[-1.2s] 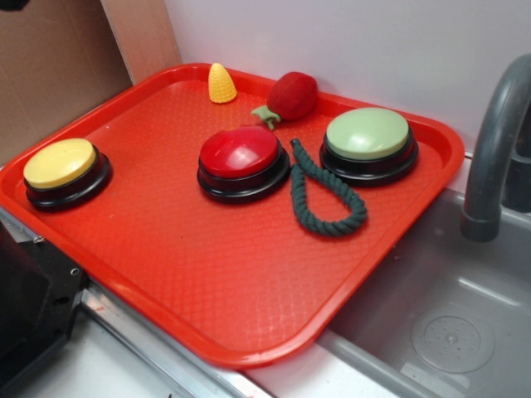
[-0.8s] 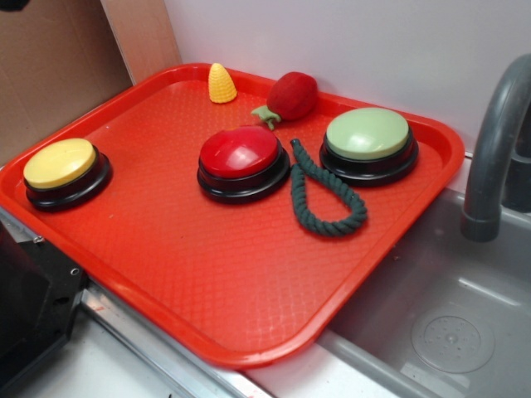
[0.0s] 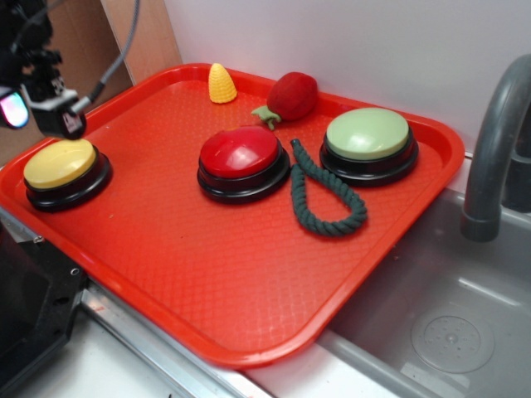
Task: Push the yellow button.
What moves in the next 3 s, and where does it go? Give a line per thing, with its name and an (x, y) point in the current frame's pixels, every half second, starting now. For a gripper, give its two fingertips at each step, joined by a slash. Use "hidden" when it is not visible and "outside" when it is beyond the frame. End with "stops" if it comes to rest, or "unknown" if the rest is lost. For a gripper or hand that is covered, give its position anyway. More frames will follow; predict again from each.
robot's right gripper: (29, 131)/(75, 140) (49, 146)/(79, 167) (60, 147)/(88, 172) (55, 149)/(83, 174) (56, 118)/(84, 139) (61, 96)/(91, 119) (57, 84)/(87, 106)

